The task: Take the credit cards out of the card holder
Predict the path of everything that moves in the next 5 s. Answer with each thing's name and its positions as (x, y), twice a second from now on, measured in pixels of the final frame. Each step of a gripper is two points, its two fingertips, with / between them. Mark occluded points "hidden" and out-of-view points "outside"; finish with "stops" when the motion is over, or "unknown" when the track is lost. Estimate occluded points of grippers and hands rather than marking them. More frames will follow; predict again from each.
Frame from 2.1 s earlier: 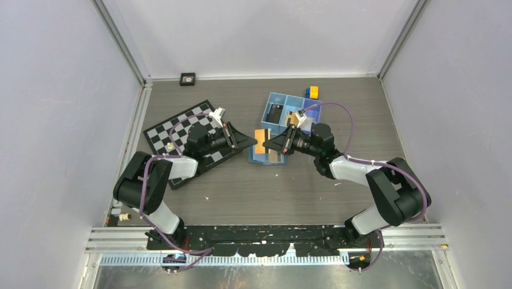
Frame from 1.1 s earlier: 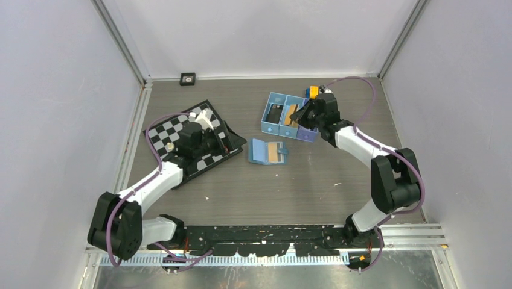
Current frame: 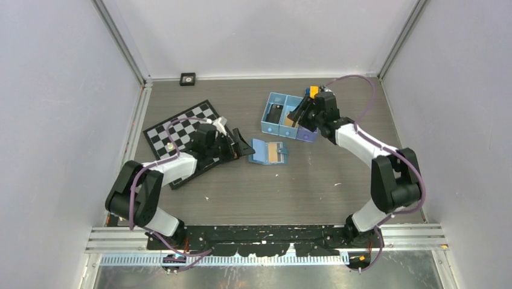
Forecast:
blue card holder: (268, 152) (268, 152) (268, 152) (266, 151) (263, 144) (260, 132) (260, 133) (260, 133) (260, 133) (258, 137) (258, 142)
orange credit card: (274, 152) (274, 152) (274, 152) (271, 151) (271, 144) (267, 131) (268, 133) (269, 133) (268, 133) hidden hidden
robot's left gripper: (239, 157)/(255, 151) (245, 160)/(260, 155) (252, 157)/(264, 152) (259, 155)/(260, 155) (256, 146)/(257, 146) (254, 137)/(254, 137) (254, 138)/(254, 138) (255, 138)/(255, 138) (255, 138)/(255, 138) (255, 141)/(255, 141) (256, 148)/(256, 148)
robot's right gripper: (288, 117)/(298, 123) (282, 146)/(292, 150) (280, 151)/(290, 154) (275, 150)/(285, 153) (270, 140)/(284, 144) (269, 139)/(279, 141) (278, 133)/(283, 134) (277, 134)/(286, 137) (279, 134)/(280, 134) (275, 135)/(275, 135) (263, 141)/(268, 141)

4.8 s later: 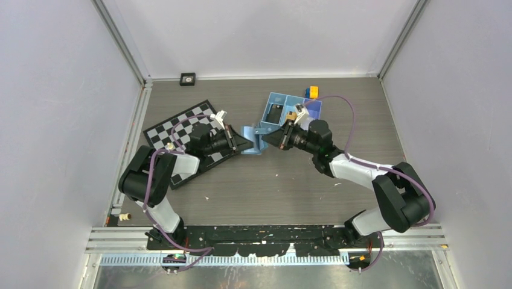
blue card holder: (256, 140) (260, 144) (261, 148) stops
robot's left gripper: (256, 145)/(256, 144) (256, 149)/(256, 149) (257, 152)/(258, 152) stops
robot's right gripper: (263, 138)/(263, 138) (264, 145)/(274, 146) (256, 153)/(269, 154) (254, 154)/(267, 154) (252, 153)/(267, 153) (254, 154)/(264, 154) (256, 149)/(269, 151) (256, 149)/(269, 151) (255, 149)/(269, 152) (254, 151)/(268, 153) (253, 153)/(266, 154)

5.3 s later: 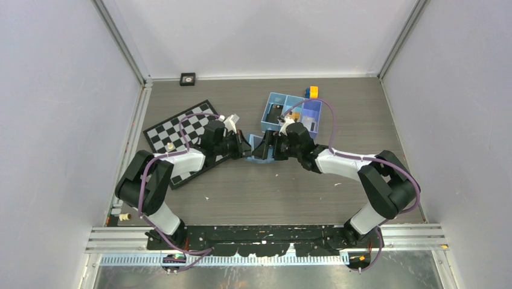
robot's left gripper: (257, 153)/(258, 153) (257, 154)/(257, 154) (256, 154)/(256, 154) (254, 153)/(254, 153) (256, 151)/(256, 151) (257, 150)/(257, 150) (246, 151)/(253, 146) (248, 147)/(251, 142) (252, 146)/(253, 146) stops
robot's right gripper: (253, 153)/(267, 154) (253, 153)/(267, 153) (256, 151)/(266, 152) (270, 147)/(275, 148) (266, 147)/(271, 149) (264, 149)/(266, 150) (266, 149)/(267, 149) (265, 149)/(267, 150) (263, 148)/(266, 149) (280, 137)/(289, 140) (264, 147)/(270, 149)

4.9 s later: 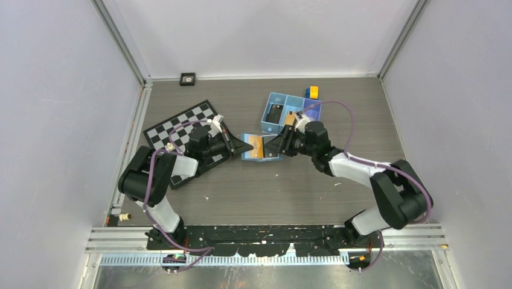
orange credit card: (255, 147) (257, 145) (261, 142) (264, 139) (276, 135) (289, 125) (292, 116) stops
robot's right gripper: (266, 145)/(272, 147) (261, 146)/(266, 148) (263, 142)/(263, 142) (267, 139)/(267, 139) (281, 135)/(281, 135) (293, 125)/(293, 125) (295, 113)/(295, 113) (291, 112)/(294, 115) (297, 113)/(305, 118) (303, 122)/(318, 130) (286, 130)/(298, 137)

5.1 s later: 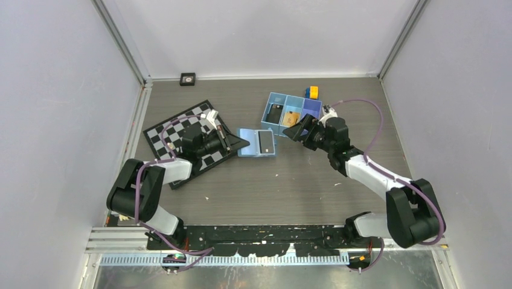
black credit card: (266, 142) (271, 138) (270, 137) (273, 137) (276, 137) (273, 139) (267, 142) (264, 139) (262, 138) (259, 141) (259, 140)
robot's left gripper: (248, 143)/(249, 142) (252, 139)/(252, 139) (249, 139)/(250, 139) (235, 137)/(241, 135) (236, 141)/(241, 139) (253, 147)/(256, 147) (256, 148)/(259, 148) (259, 147)/(261, 146) (258, 145)/(259, 144) (254, 148)/(257, 147) (254, 146)/(254, 146)
robot's right gripper: (284, 131)/(297, 138) (269, 136)/(277, 140) (269, 136)/(270, 136) (271, 136)/(273, 137) (274, 137)/(276, 137) (272, 139)/(274, 139) (265, 142)/(267, 142) (263, 139)/(263, 139) (261, 137)/(261, 137) (257, 141)/(258, 141) (257, 140)/(258, 141)

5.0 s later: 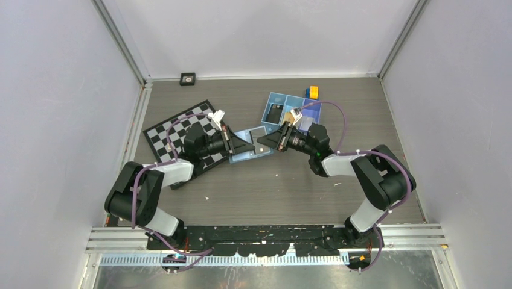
blue card holder: (250, 144) (248, 139) (250, 140) (253, 138) (255, 136) (255, 137) (258, 136) (259, 145) (261, 152) stops
black credit card: (259, 141) (254, 136) (254, 137) (252, 136) (250, 136) (248, 137) (249, 136) (246, 138) (247, 140) (251, 141) (252, 141)
robot's left gripper: (254, 146)/(254, 146) (248, 142)/(248, 142) (249, 143)/(249, 143) (247, 141)/(247, 141) (247, 141)/(248, 139) (248, 139)/(248, 139) (246, 139)/(246, 139) (242, 140)/(242, 140) (244, 143)/(244, 143) (250, 144)/(250, 144) (246, 145)/(248, 143)
robot's right gripper: (257, 140)/(258, 141) (260, 139)/(261, 139) (263, 140)/(263, 140) (268, 137)/(268, 137) (267, 136)/(267, 137) (264, 139)/(264, 139) (274, 136)/(274, 136) (268, 146)/(270, 148) (268, 137)/(276, 142) (256, 146)/(258, 147) (264, 142)/(264, 142)

